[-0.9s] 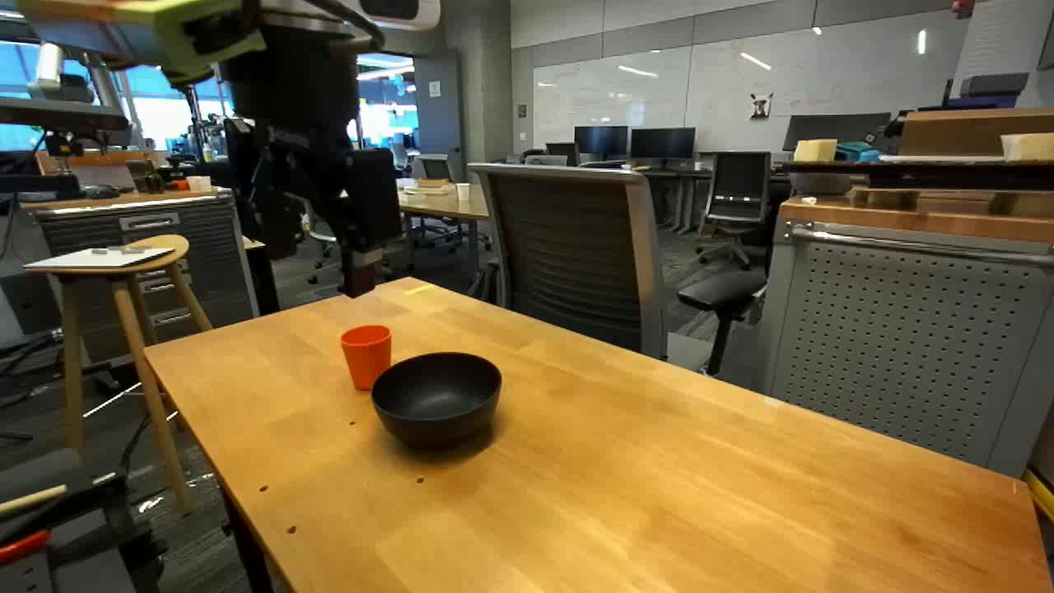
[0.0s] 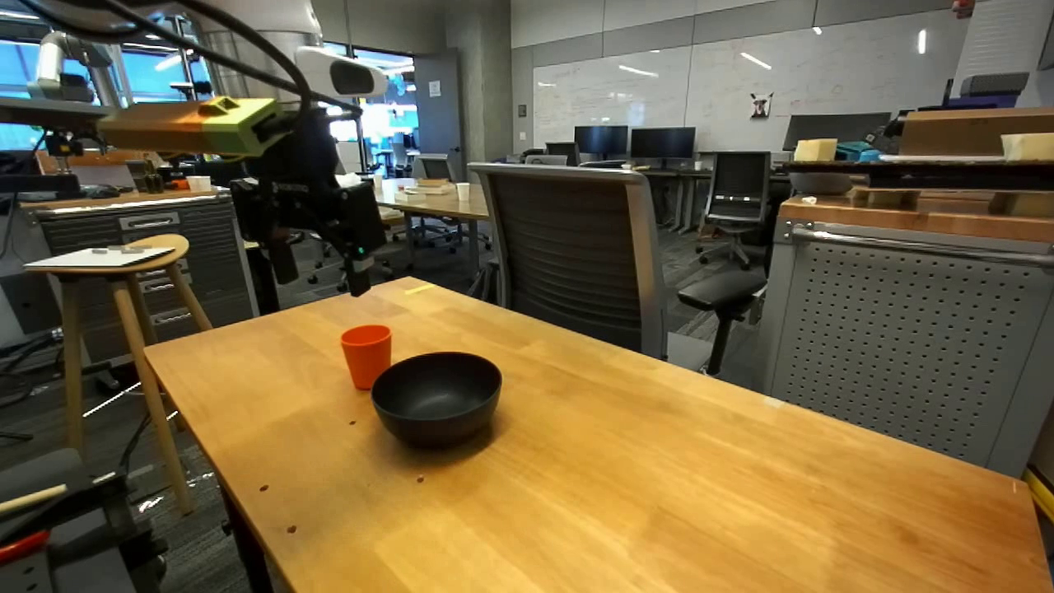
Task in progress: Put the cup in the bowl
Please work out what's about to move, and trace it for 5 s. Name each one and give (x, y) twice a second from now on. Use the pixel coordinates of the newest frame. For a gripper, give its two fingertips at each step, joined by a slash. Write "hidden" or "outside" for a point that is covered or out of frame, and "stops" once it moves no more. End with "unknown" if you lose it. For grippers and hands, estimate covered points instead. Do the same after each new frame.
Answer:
orange cup: (367, 357) (367, 357) (367, 357) (341, 371) (311, 386) (308, 378) (337, 344) (369, 334) (403, 340) (435, 362) (418, 381)
black bowl: (436, 400) (436, 400) (436, 400) (436, 400) (436, 400) (436, 400) (436, 400) (426, 401) (408, 403) (396, 393) (423, 379)
gripper: (360, 293)/(292, 284) (362, 303)/(304, 304) (388, 328)/(336, 331) (418, 339)/(381, 343) (379, 386)/(369, 386) (335, 386)/(331, 385) (392, 334)/(389, 334) (382, 372)/(379, 371) (427, 361)/(424, 361) (474, 366)/(471, 366) (455, 402)/(451, 402)

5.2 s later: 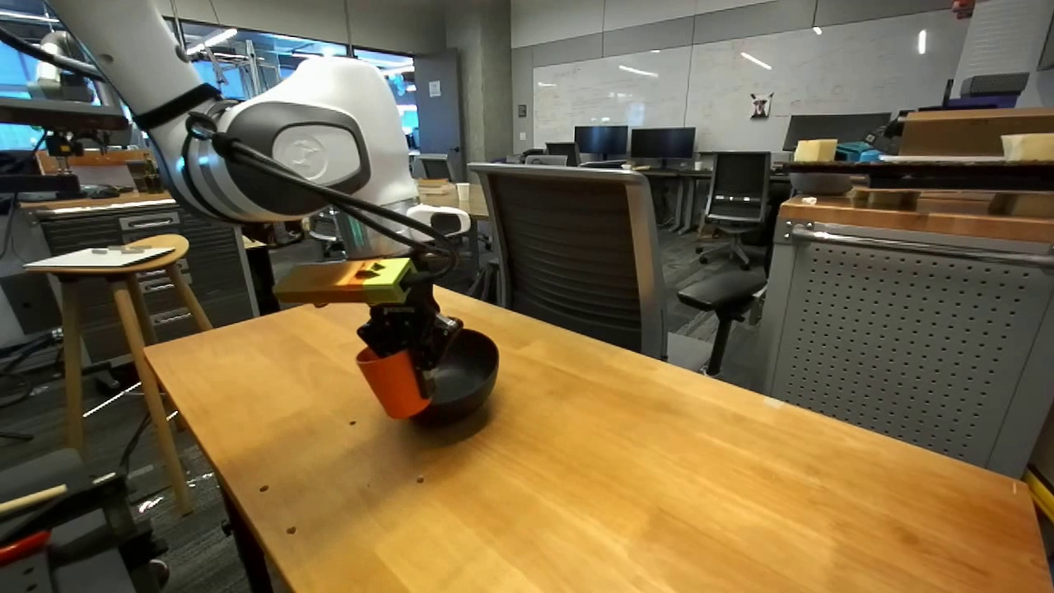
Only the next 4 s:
orange cup: (395, 381) (363, 348) (390, 333) (421, 323) (431, 366) (438, 371) (450, 370) stops
gripper: (429, 396)/(425, 396) (394, 362)/(391, 362) (412, 321)/(409, 321) (453, 332)/(450, 332) (459, 386)/(455, 386) (478, 378)/(448, 379) (496, 344)/(446, 349) (467, 286)/(421, 285) (392, 243)/(341, 234)

